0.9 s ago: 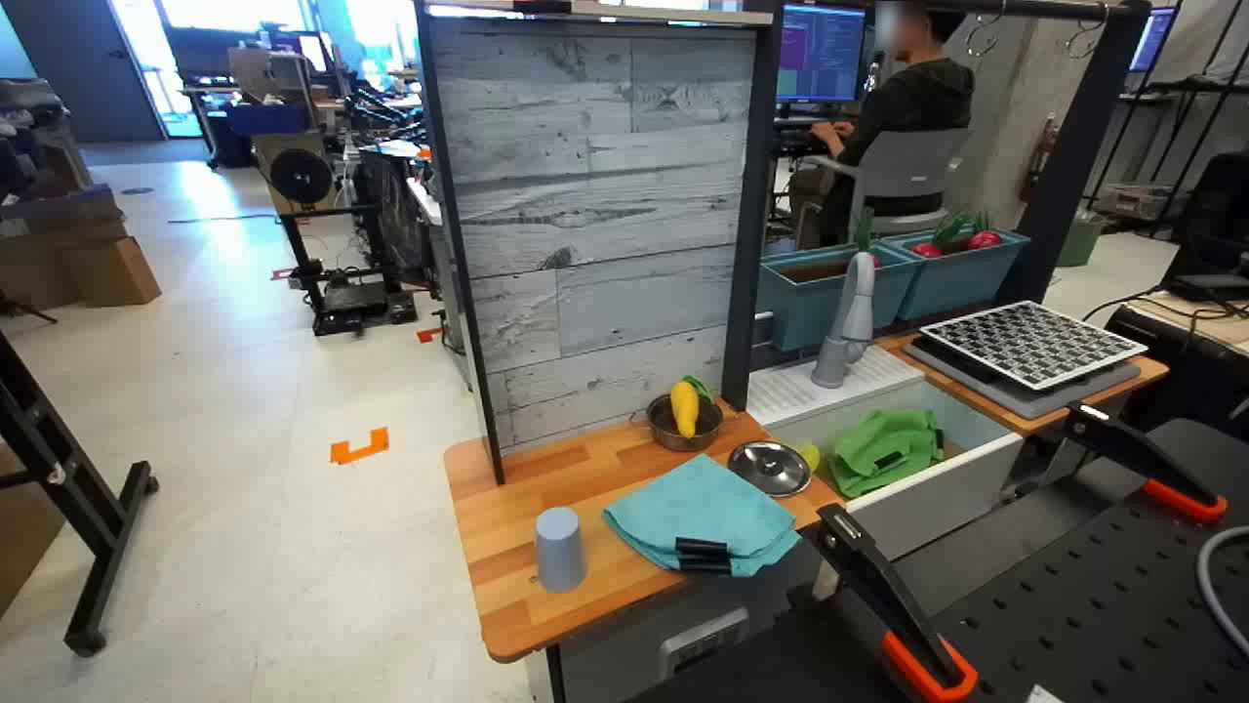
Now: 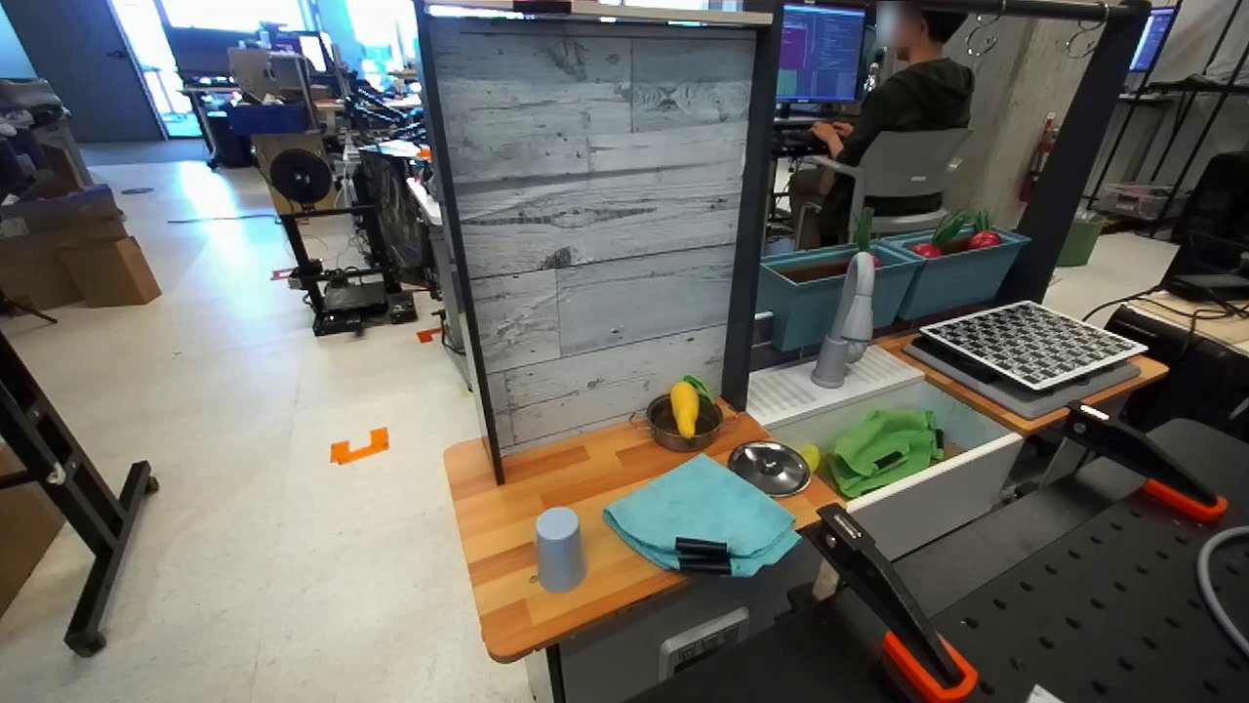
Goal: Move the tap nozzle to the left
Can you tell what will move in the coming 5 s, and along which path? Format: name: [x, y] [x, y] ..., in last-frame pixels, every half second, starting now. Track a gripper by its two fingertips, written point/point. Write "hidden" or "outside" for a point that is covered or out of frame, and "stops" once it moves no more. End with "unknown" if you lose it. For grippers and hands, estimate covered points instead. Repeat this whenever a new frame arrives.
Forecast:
grey tap nozzle: [855, 303] [855, 303] [855, 303] [855, 303] [855, 303] [855, 303] [855, 303] [852, 302] [843, 299] [835, 297] [829, 295]
gripper: outside outside [1067, 96]/[953, 66] [974, 214]/[886, 193] [935, 280]/[860, 265] [907, 303]/[854, 293] [871, 303]/[853, 299] [867, 303]/[849, 299] [850, 302]/[833, 296] [839, 299]/[820, 293] [809, 277]/[760, 257]

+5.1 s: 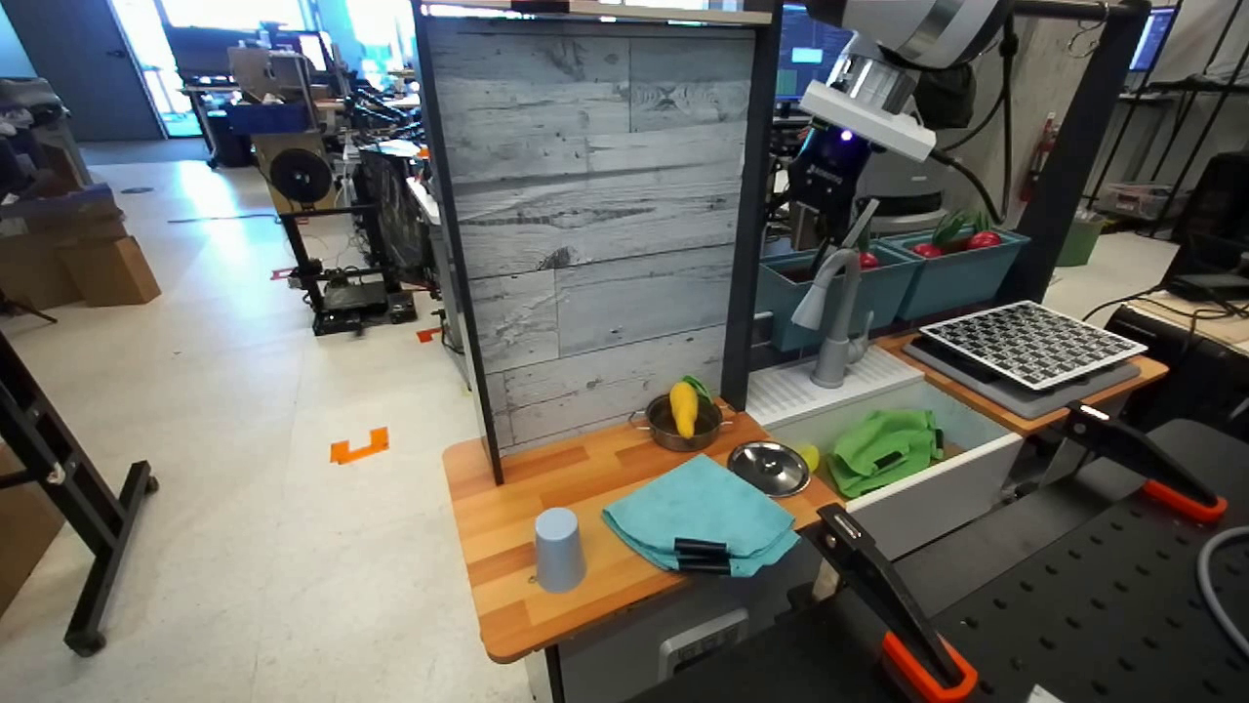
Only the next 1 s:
gripper: [810, 271]/[758, 248] [823, 269]/[760, 242] [881, 253]/[811, 227]

